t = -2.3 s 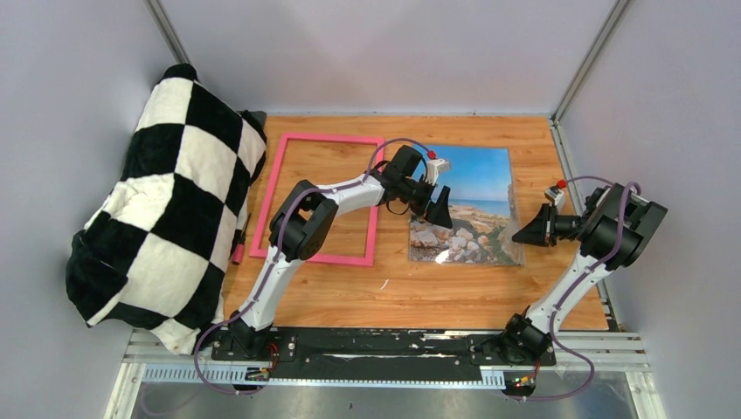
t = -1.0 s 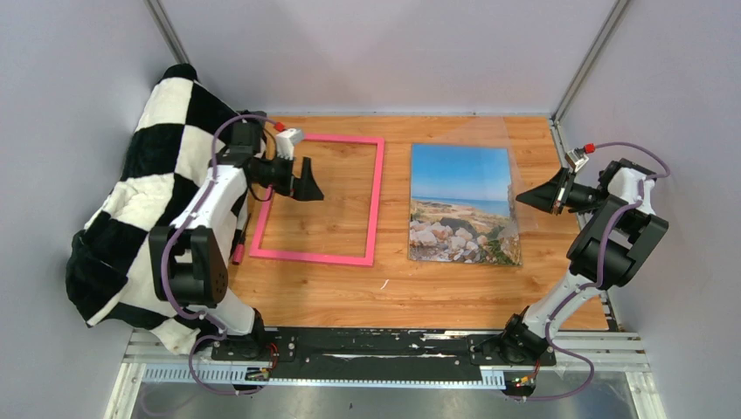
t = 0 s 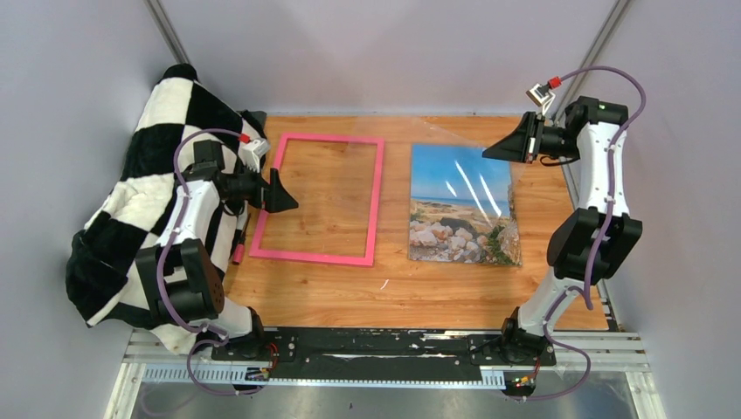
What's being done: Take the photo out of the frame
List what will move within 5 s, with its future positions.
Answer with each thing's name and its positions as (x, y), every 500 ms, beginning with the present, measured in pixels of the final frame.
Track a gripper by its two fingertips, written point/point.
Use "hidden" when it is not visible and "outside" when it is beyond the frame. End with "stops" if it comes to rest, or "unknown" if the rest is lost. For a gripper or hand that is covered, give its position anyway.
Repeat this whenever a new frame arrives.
clear plastic sheet: (426, 178) (409, 221) (405, 231) (400, 232) (396, 234) stops
robot's left gripper: (281, 196)/(298, 203) (285, 200)/(302, 207) (283, 197)/(306, 200) (297, 199)/(320, 202) (307, 199)/(327, 204) (306, 191)/(327, 199) (303, 189)/(324, 197) (290, 193)/(312, 208) (289, 209)/(306, 234) (292, 209)/(307, 236) (291, 202)/(309, 227)
robot's right gripper: (483, 153)/(483, 153) (466, 181)/(466, 181) (471, 194)/(471, 194) (471, 197)/(469, 197) (479, 193)/(476, 196) (488, 192)/(492, 176) (505, 203)/(533, 180) (488, 165)/(513, 153) (455, 188)/(477, 173) (442, 199)/(458, 191) (421, 178)/(433, 175)

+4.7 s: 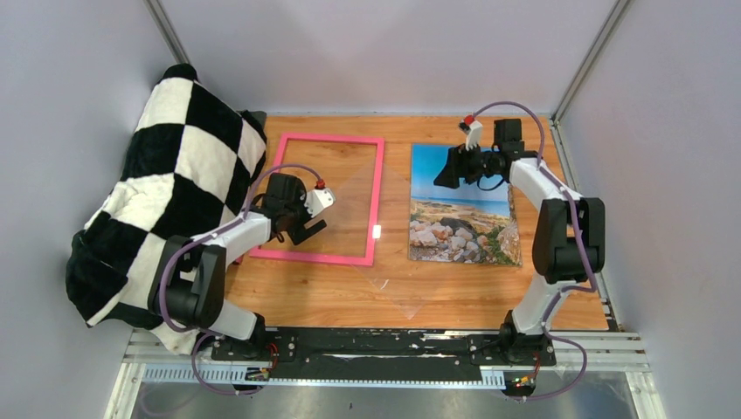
clear plastic sheet: (393, 236) (392, 236) (391, 236) (390, 237) (387, 240) (383, 243) (377, 245) (375, 246) (372, 237) (366, 208) (365, 187)
robot's left gripper: (290, 205)/(306, 231) (291, 198)/(311, 222) (294, 197)/(314, 219) (293, 197)/(314, 219) (293, 197)/(314, 219) (294, 198)/(315, 220) (295, 198)/(316, 221) (295, 198)/(316, 220) (263, 166)/(292, 184) (257, 180)/(286, 197) (260, 187)/(289, 204)
robot's right gripper: (434, 182)/(448, 176) (417, 187)/(427, 186) (416, 193)/(426, 193) (417, 196)/(423, 197) (418, 201)/(422, 204) (416, 209)/(419, 212) (414, 211)/(415, 213) (411, 215)/(411, 215) (412, 201)/(412, 201) (411, 183)/(411, 183) (412, 157)/(412, 157)

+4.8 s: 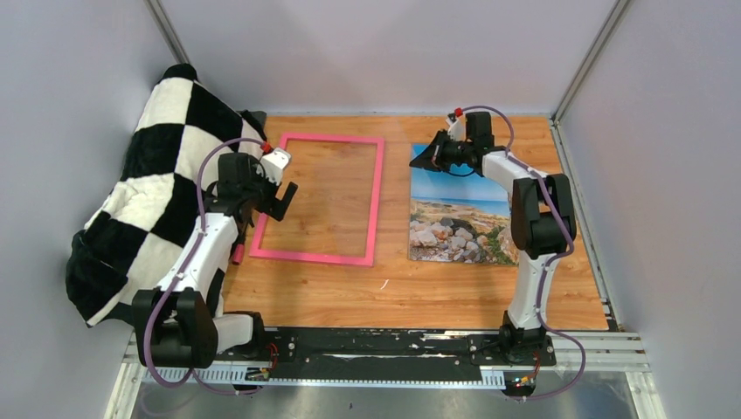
clear plastic sheet: (361, 189) (370, 184) (355, 194) (334, 198) (328, 198) (323, 198) stops
robot's left gripper: (260, 186)/(288, 203) (262, 186)/(290, 204) (263, 187)/(291, 204) (264, 187)/(291, 204) (265, 187)/(292, 204) (266, 188)/(293, 205) (281, 181)/(306, 200) (332, 129)/(357, 151) (395, 183)/(414, 206) (406, 219)/(424, 240) (409, 223)/(426, 242)
robot's right gripper: (410, 164)/(410, 164) (416, 165)/(416, 165) (407, 187)/(412, 191) (388, 199)/(396, 204) (368, 190)/(380, 194) (372, 197)/(395, 195) (434, 172)/(460, 168) (486, 187)/(517, 180) (498, 223)/(524, 221) (498, 235)/(522, 236) (496, 238)/(520, 240)

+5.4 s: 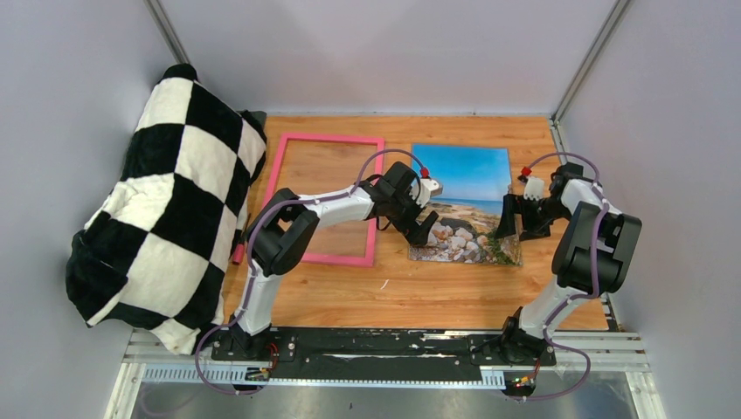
robot's right gripper: (496, 236)/(519, 239) (500, 232)/(522, 236) (499, 231)/(522, 236) (498, 231)/(520, 236) (497, 231)/(517, 236) (502, 232)/(520, 241) (504, 234)/(518, 245) (504, 233)/(514, 245) (507, 229)/(515, 242) (502, 221)/(508, 232) (495, 211)/(501, 218)

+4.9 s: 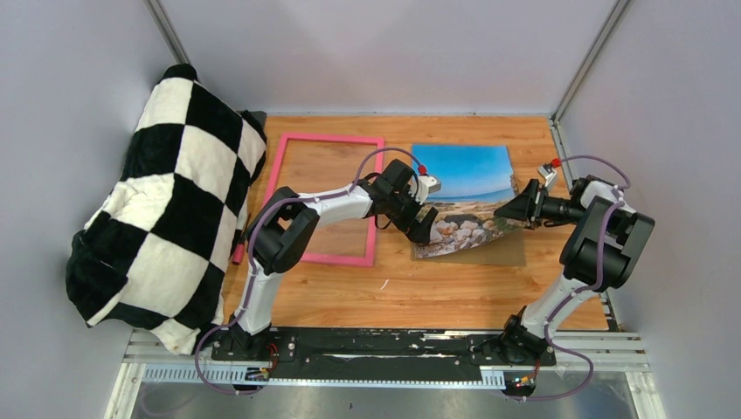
beach photo: (463, 197) (463, 197) (471, 190) (483, 165) (428, 143) (389, 165) (370, 186) (379, 190) stops
robot's left gripper: (412, 224)/(430, 241) (413, 224)/(429, 242) (411, 212)/(426, 232) (361, 169)/(376, 195) (270, 182)/(294, 196) stops
robot's right gripper: (495, 212)/(501, 219) (496, 220)/(499, 226) (503, 213)/(503, 213) (507, 176)/(508, 176) (443, 131)/(443, 131) (402, 152)/(402, 152) (402, 211)/(402, 211) (414, 215)/(414, 215) (410, 217)/(417, 219) (411, 225)/(422, 226) (418, 229)/(423, 229)

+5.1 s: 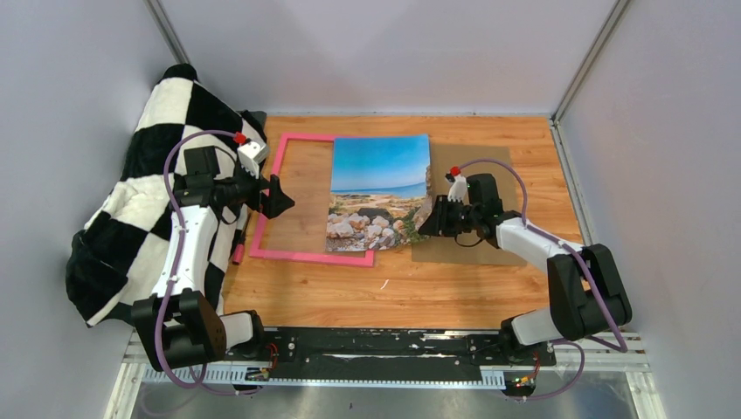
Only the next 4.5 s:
robot's right gripper: (419, 230)/(423, 230) (428, 232)/(430, 232) (429, 232)/(435, 233) (434, 237)/(435, 237) (433, 236)/(440, 237) (437, 235)/(441, 236) stops

